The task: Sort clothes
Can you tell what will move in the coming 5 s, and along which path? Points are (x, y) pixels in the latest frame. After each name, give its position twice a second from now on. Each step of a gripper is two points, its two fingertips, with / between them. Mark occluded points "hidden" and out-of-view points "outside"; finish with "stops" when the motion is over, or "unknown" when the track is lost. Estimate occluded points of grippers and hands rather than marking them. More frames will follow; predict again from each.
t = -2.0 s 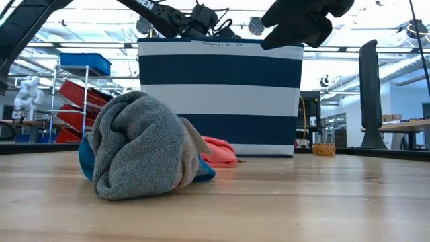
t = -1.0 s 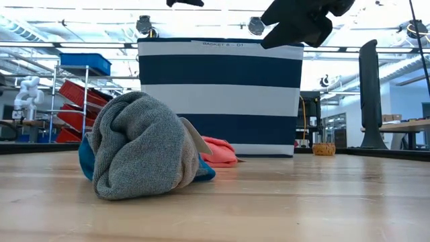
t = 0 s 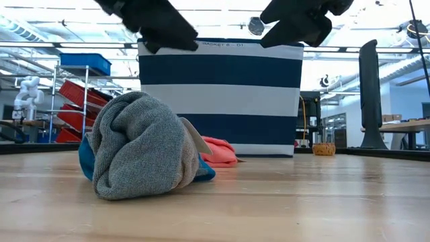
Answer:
coral pink cloth: (208, 152) (208, 152) (208, 152) (208, 151) (210, 133) (208, 77) (195, 12) (184, 6) (181, 17) hidden hidden
robot's left gripper: (199, 38)/(198, 27) (196, 95)/(196, 91) (205, 125)/(208, 128) (201, 153)/(204, 158) (202, 155)/(202, 155) (207, 63)/(207, 63) outside outside (177, 14)/(177, 14) (180, 45)/(180, 45) (192, 59)/(192, 59)
robot's right gripper: (263, 22)/(262, 44) (261, 24)/(261, 45) (261, 24)/(261, 45) (261, 24)/(261, 45) (261, 24)/(261, 45) (262, 24)/(261, 45) (261, 24)/(261, 45) (261, 23)/(261, 45) (261, 24)/(261, 45) (255, 31)/(257, 51) (254, 39)/(256, 57)

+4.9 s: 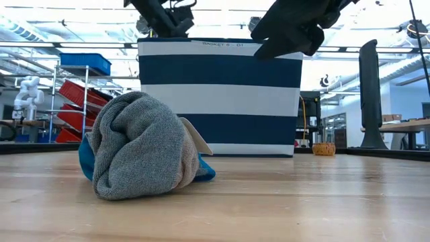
grey and blue rolled socks: (144, 147) (144, 147) (144, 147) (144, 147) (144, 147) (143, 149) (140, 151) (141, 145) (148, 131) hidden hidden
robot's left gripper: (191, 56)/(191, 56) (195, 48)/(199, 46) (207, 3)/outside outside (171, 23)/(162, 6) (160, 76)/(138, 61) (143, 178)/(116, 184) (130, 190)/(122, 193) (148, 86)/(145, 86) outside outside
robot's right gripper: (254, 39)/(256, 57) (261, 44)/(261, 61) (261, 44)/(261, 61) (261, 44)/(261, 61) (257, 38)/(258, 57) (256, 38)/(258, 57) (256, 37)/(258, 57) (256, 37)/(257, 57) (255, 37)/(257, 56) (255, 36)/(257, 56) (250, 27)/(252, 49)

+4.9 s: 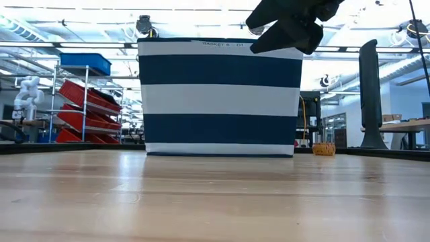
robot's left gripper: outside outside (201, 34)/(201, 33) (197, 53)/(199, 52) (193, 53)/(199, 50) (190, 18)/(194, 13) (164, 10)/(166, 2) (141, 40)/(141, 33) (131, 27)/(130, 19) (120, 39)/(118, 31) (113, 54)/(110, 45)
robot's right gripper: (250, 27)/(252, 49) (250, 27)/(252, 49) (250, 27)/(252, 49) (250, 28)/(252, 50) (253, 26)/(254, 49) (251, 23)/(252, 47) outside/(247, 19) outside outside (328, 9)/(319, 33) (354, 19)/(338, 43)

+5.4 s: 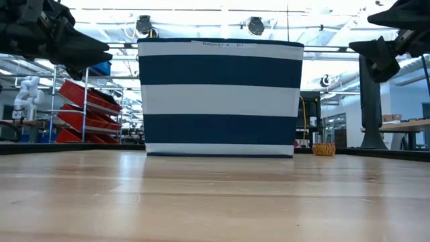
robot's left gripper: (112, 52)/(108, 44) (113, 58)/(108, 49) (116, 62)/(111, 55) stops
robot's right gripper: (366, 22)/(348, 45) (369, 34)/(351, 57) (389, 27)/(360, 49) (428, 34)/(382, 56) outside/(396, 54) stops

